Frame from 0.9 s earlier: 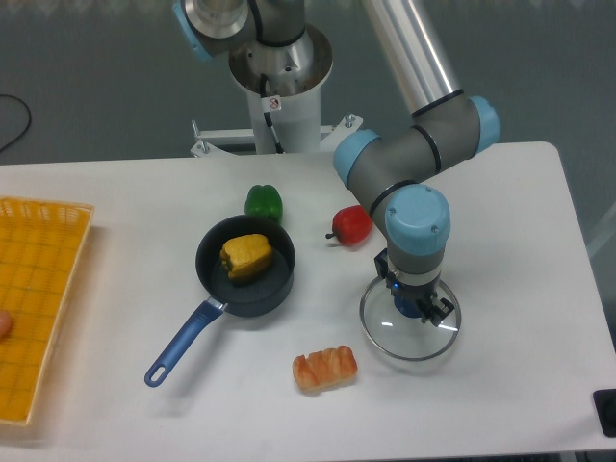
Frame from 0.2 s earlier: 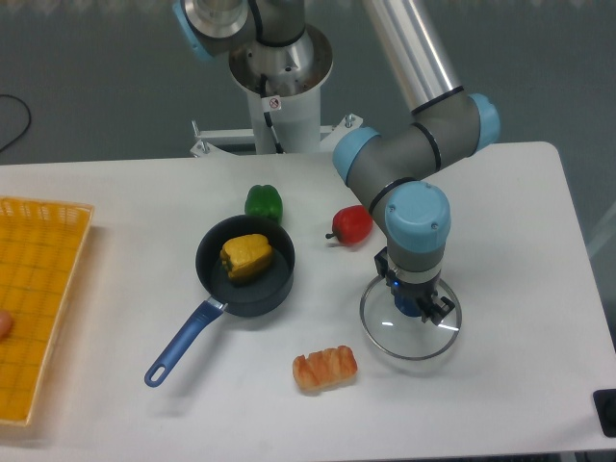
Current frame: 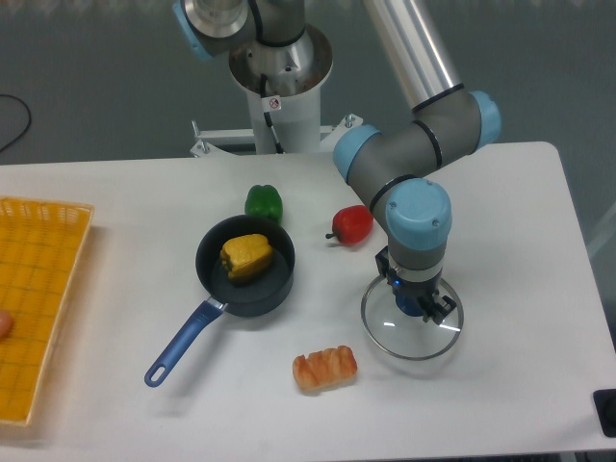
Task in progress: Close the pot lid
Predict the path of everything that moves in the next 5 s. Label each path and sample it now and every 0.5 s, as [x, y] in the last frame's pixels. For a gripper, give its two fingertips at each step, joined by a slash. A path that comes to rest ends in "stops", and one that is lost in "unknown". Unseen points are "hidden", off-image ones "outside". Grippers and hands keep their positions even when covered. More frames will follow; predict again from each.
glass lid with blue knob: [412, 316] [414, 314] [394, 303] [360, 291] [326, 282] [293, 274] [266, 269] [251, 265] [245, 266] [245, 261] [246, 258]
gripper: [425, 314]/[402, 293] [429, 312]/[404, 291] [407, 300]/[382, 279] [372, 297]/[349, 274] [340, 281]/[317, 259] [303, 273]/[280, 250] [275, 270]/[253, 247] [259, 264]/[239, 241] [254, 266]/[234, 243] [254, 261]/[235, 238] [252, 259]/[234, 236]

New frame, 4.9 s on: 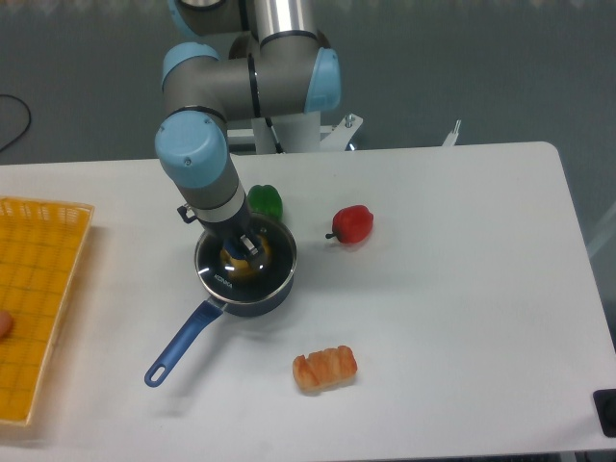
gripper: [253, 259]/[234, 236] [253, 259]/[235, 237] [253, 258]/[235, 236] [251, 259]/[233, 237] [252, 258]/[235, 236] [251, 262]/[235, 239] [251, 261]/[235, 238] [258, 274]/[231, 236] [269, 273]/[240, 236] [331, 277]/[292, 244] [408, 276]/[365, 245]

